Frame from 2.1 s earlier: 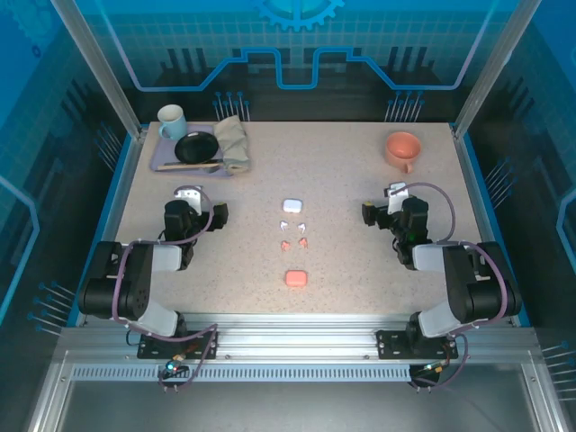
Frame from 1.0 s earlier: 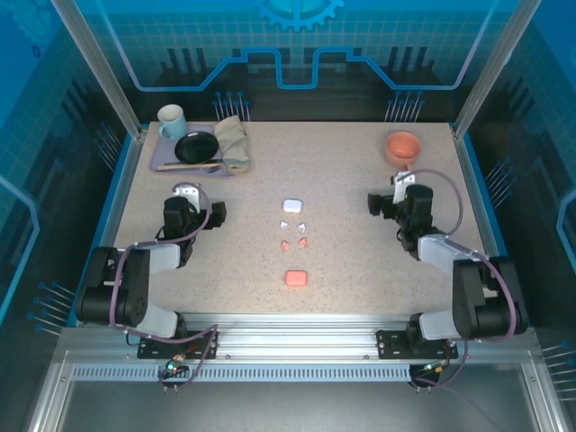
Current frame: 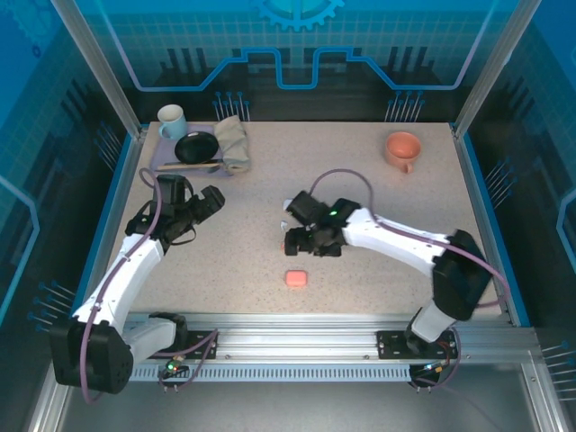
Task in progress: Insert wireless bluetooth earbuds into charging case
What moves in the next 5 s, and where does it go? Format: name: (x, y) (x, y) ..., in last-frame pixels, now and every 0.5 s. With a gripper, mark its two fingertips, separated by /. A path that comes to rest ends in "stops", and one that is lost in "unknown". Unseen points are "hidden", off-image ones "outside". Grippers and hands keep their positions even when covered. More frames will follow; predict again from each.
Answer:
pink charging case: (296, 279) (296, 279) (296, 279) (296, 279) (301, 277) (326, 252) (325, 237) (322, 228) (323, 226) (316, 222) (300, 213)
robot's left gripper: (190, 213)/(217, 197) (193, 215)/(220, 199) (197, 221)/(223, 206) (198, 222)/(224, 206) (209, 222)/(234, 207) (253, 240)/(274, 233) (287, 241)/(306, 239) (309, 225)/(323, 224) (320, 223)/(330, 223) (322, 222)/(327, 222) (318, 220)/(322, 220)
robot's right gripper: (296, 246)/(325, 248) (282, 264)/(311, 265) (288, 274)/(314, 275) (288, 274)/(310, 277) (296, 272)/(315, 276) (327, 240)/(342, 251) (322, 221)/(332, 236) (319, 216)/(327, 232) (320, 213)/(327, 229) (320, 213)/(327, 229) (336, 191)/(348, 214)

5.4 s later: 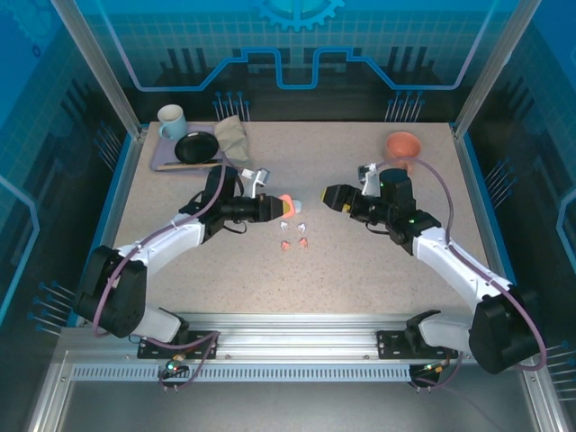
pink charging case: (286, 206) (287, 205) (289, 205) (290, 204) (291, 201) (293, 195) (295, 188) (295, 186) (290, 201) (287, 202) (285, 204)
robot's left gripper: (286, 206)/(289, 207) (290, 205)/(293, 206) (288, 206)/(291, 206) (289, 206)/(291, 206) (291, 202)/(293, 203) (293, 202)/(295, 203) (291, 202)/(296, 204) (276, 172)/(287, 176) (270, 191)/(279, 192) (273, 204)/(279, 204) (280, 212)/(285, 212)
robot's right gripper: (325, 192)/(341, 201) (299, 204)/(313, 207) (306, 201)/(317, 205) (310, 199)/(318, 202) (300, 202)/(305, 202) (298, 203)/(301, 204) (299, 202)/(299, 202) (308, 182)/(308, 182) (301, 200)/(301, 200) (298, 198)/(298, 198) (293, 200)/(293, 200)

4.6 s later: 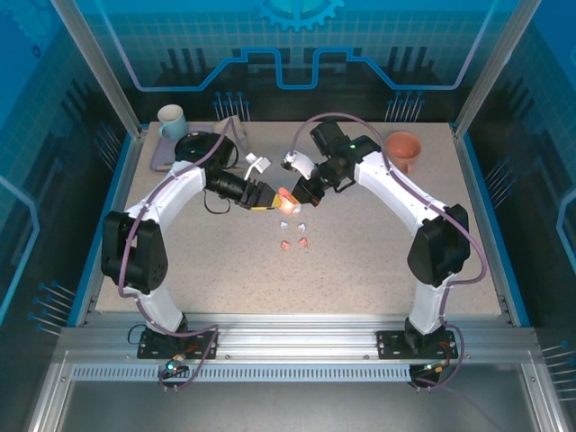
pink charging case: (287, 202) (284, 204) (284, 207) (284, 205) (279, 202) (268, 200) (257, 199) (241, 182) (235, 178) stops
robot's left gripper: (276, 206)/(281, 206) (280, 212)/(284, 213) (281, 212)/(284, 212) (282, 213)/(284, 213) (278, 210)/(280, 211) (268, 202)/(271, 206) (257, 199)/(262, 204) (241, 182)/(248, 186) (235, 180)/(242, 183) stops
robot's right gripper: (296, 197)/(296, 197) (293, 200)/(293, 200) (292, 202)/(292, 202) (293, 202)/(293, 201) (312, 187)/(332, 173) (338, 190)/(370, 188) (329, 206)/(355, 213) (280, 220)/(305, 222) (281, 234)/(298, 237) (280, 237)/(294, 243) (281, 240)/(294, 245)

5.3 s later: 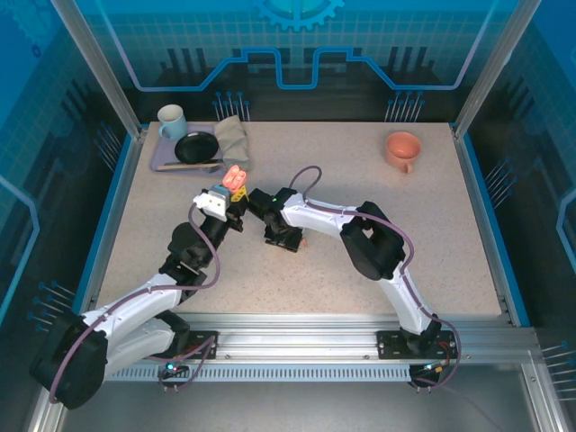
pink charging case: (235, 179) (236, 180) (236, 180) (237, 180) (241, 180) (246, 178) (252, 176) (254, 171) (256, 166) (258, 161) (259, 159)
robot's left gripper: (235, 182)/(241, 184) (235, 182)/(242, 184) (237, 182)/(243, 185) (239, 183)/(245, 186) (239, 183)/(245, 186) (241, 180)/(248, 183) (251, 178)/(257, 182) (259, 173)/(265, 177) (260, 165)/(266, 168) stops
robot's right gripper: (281, 240)/(293, 245) (282, 240)/(293, 244) (282, 240)/(293, 243) (284, 240)/(291, 242) (287, 240)/(294, 242) (300, 225)/(308, 227) (311, 183)/(320, 186) (294, 155)/(303, 159) (274, 150)/(283, 154) (263, 150)/(272, 152) (260, 154)/(269, 156)

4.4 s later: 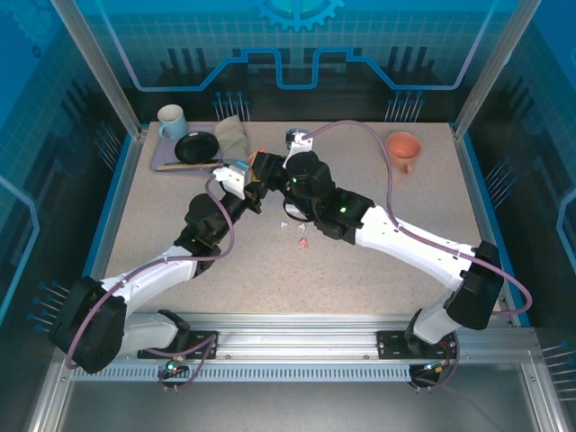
robot's right gripper: (263, 152)/(272, 154) (260, 153)/(269, 155) (260, 153)/(268, 156) (262, 151)/(269, 154) (261, 152)/(269, 155) (259, 153)/(267, 155) (256, 153)/(264, 155) (259, 157)/(267, 159) (260, 155)/(273, 158) (282, 155)/(304, 163) (318, 199)/(340, 205)

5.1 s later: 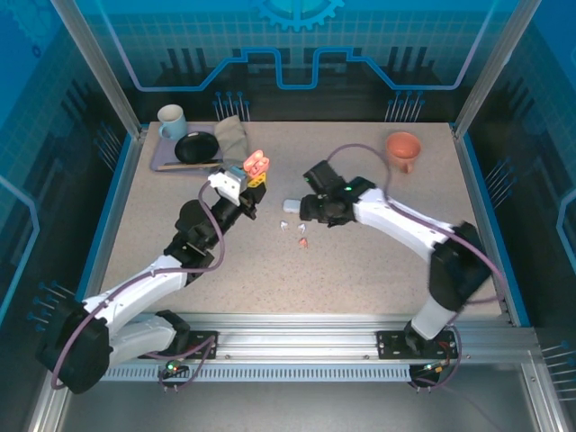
pink charging case: (256, 165) (248, 165) (248, 165) (248, 165) (249, 165) (251, 166) (251, 166) (251, 166) (254, 165) (262, 162) (270, 159)
pink earbud: (261, 164) (253, 164) (253, 164) (254, 164) (255, 165) (256, 165) (256, 165) (256, 165) (260, 164) (268, 161) (276, 159)
robot's left gripper: (256, 167)/(262, 171) (247, 167)/(254, 171) (248, 167)/(254, 171) (248, 167)/(255, 171) (249, 168)/(255, 171) (250, 168)/(257, 172) (250, 168)/(257, 172) (250, 168)/(257, 172) (251, 169)/(257, 172) (260, 170)/(266, 174) (272, 160)/(277, 165)
robot's right gripper: (310, 210)/(331, 213) (295, 236)/(311, 228) (297, 244)/(313, 235) (297, 245)/(310, 237) (298, 244)/(310, 238) (300, 243)/(310, 238) (304, 240)/(312, 237) (307, 232)/(314, 230) (312, 200)/(318, 198) (309, 138)/(317, 135) (291, 136)/(298, 132)

